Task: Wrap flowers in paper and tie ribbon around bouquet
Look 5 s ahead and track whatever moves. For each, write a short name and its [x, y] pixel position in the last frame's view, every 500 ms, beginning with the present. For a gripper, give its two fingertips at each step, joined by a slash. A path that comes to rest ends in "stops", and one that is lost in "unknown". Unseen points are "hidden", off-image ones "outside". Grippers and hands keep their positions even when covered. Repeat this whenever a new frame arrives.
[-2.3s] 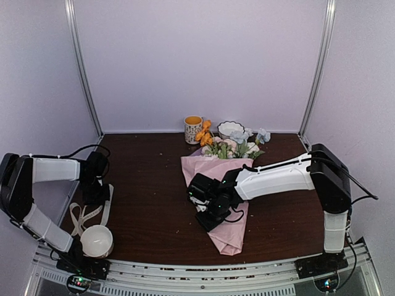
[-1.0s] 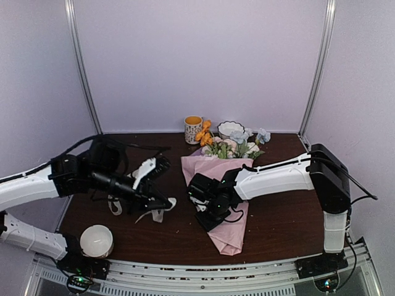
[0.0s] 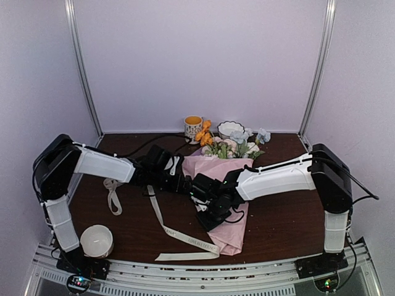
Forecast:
robot's left gripper: [177, 187]/[196, 189] [196, 190]/[209, 186] [204, 189]/[204, 189] [204, 193]/[204, 193] [204, 193]/[204, 193] [203, 194]/[203, 194] [201, 198]/[207, 194] [211, 197]/[211, 197] [208, 189]/[208, 189] stops
robot's right gripper: [207, 225]/[207, 225] [207, 225]/[207, 225] [207, 225]/[208, 224] [212, 262]/[218, 254] [235, 227]/[250, 224] [238, 210]/[250, 215] [235, 208]/[241, 211] [238, 206]/[245, 207] [222, 241]/[231, 232] [208, 261]/[218, 248] [215, 261]/[215, 261]

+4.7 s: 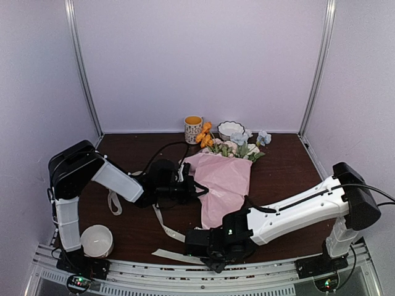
cream printed ribbon: [162, 226] [167, 223] [177, 217] [207, 196] [199, 193] [182, 199] [177, 203] [173, 203] [173, 203] [174, 202] [198, 200]
robot's left gripper: [207, 191]/[207, 191] [206, 188]/[206, 188] [208, 183]/[208, 183] [207, 185]/[207, 185] [204, 192]/[204, 192] [201, 197]/[202, 196] [174, 173]/[195, 171] [103, 194]/[121, 190] [108, 213]/[118, 211] [118, 204]/[118, 204] [179, 168]/[179, 168]
robot's right gripper: [211, 261]/[218, 251] [224, 268]/[224, 268] [249, 250]/[249, 250] [292, 174]/[292, 174] [248, 141]/[248, 141] [213, 198]/[213, 198] [215, 206]/[215, 206] [215, 206]/[215, 206] [216, 207]/[216, 207] [216, 207]/[216, 207] [213, 207]/[213, 207]

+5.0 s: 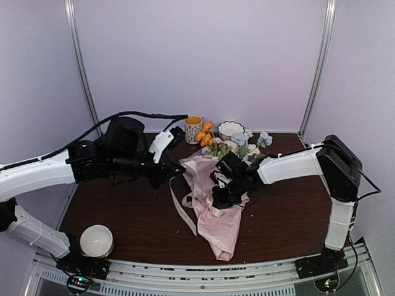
robot's left gripper: [184, 170]/[184, 170] [203, 175]/[203, 175] [208, 180]/[208, 180] [211, 177]/[211, 177] [213, 181]/[213, 181] [212, 182]/[212, 182] [212, 182]/[212, 182] [209, 180]/[214, 183] [206, 175]/[211, 177] [204, 188]/[206, 190] [182, 186]/[182, 186]
robot's right gripper: [212, 207]/[213, 207] [208, 199]/[208, 199] [216, 189]/[216, 189] [207, 178]/[210, 178] [217, 168]/[223, 170] [208, 174]/[215, 177] [211, 182]/[217, 184] [217, 186]/[217, 186] [216, 193]/[216, 193] [216, 193]/[216, 194] [231, 190]/[231, 190]

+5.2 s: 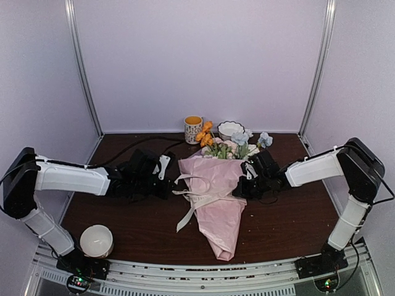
robot's left gripper: [175, 186]/[175, 186] [147, 196]/[151, 196] [161, 178]/[166, 179] [178, 219]/[185, 228] [180, 214]/[180, 214] [191, 195]/[191, 195] [203, 154]/[214, 162] [212, 180]/[217, 194] [207, 191]/[210, 205] [207, 203]/[207, 203] [213, 192]/[213, 192]
robot's right gripper: [233, 194]/[233, 194] [231, 195]/[232, 195] [232, 195]/[232, 195] [231, 195]/[231, 195] [231, 195]/[231, 195] [231, 195]/[231, 195] [230, 196]/[230, 196] [229, 197]/[229, 197] [228, 196]/[228, 196] [227, 195]/[227, 195] [224, 196]/[224, 196]

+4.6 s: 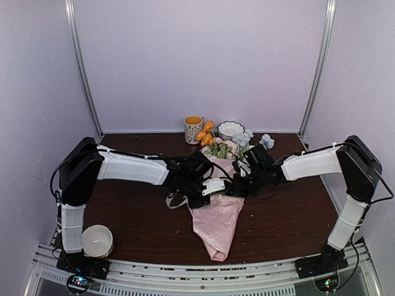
cream printed ribbon: [201, 197] [208, 195] [210, 197] [215, 197] [217, 196] [217, 197] [216, 197] [213, 196] stops
robot's left gripper: [208, 201]/[208, 201] [213, 192]/[213, 192] stops
robot's right gripper: [226, 194]/[227, 194] [221, 197]/[221, 197] [216, 207]/[218, 207] [226, 200]/[231, 199] [237, 183]/[248, 182] [248, 188]/[259, 187] [248, 193]/[248, 193] [228, 190]/[228, 190] [216, 201]/[217, 201] [223, 206]/[227, 205] [231, 184]/[238, 183]

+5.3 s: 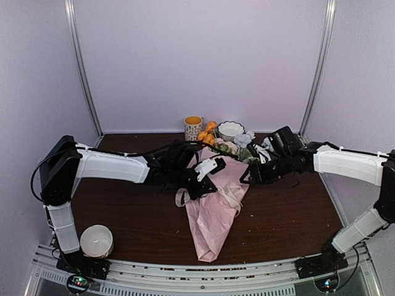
cream printed ribbon: [212, 197] [210, 197] [210, 197] [210, 198] [209, 203] [212, 211] stops
robot's left gripper: [215, 190]/[215, 190] [215, 190]/[215, 190] [214, 190]/[214, 190] [214, 189]/[214, 189] [210, 189]/[210, 189] [207, 187]/[207, 187] [207, 187]/[207, 187] [207, 188]/[207, 188] [198, 181]/[208, 193] [165, 181]/[174, 186] [166, 187]/[179, 192]
robot's right gripper: [240, 181]/[247, 181] [220, 204]/[223, 202] [223, 199]/[229, 198] [220, 198]/[221, 198] [205, 232]/[205, 231] [220, 235]/[223, 232] [223, 241]/[231, 238] [223, 246]/[223, 246] [228, 247]/[228, 247] stops

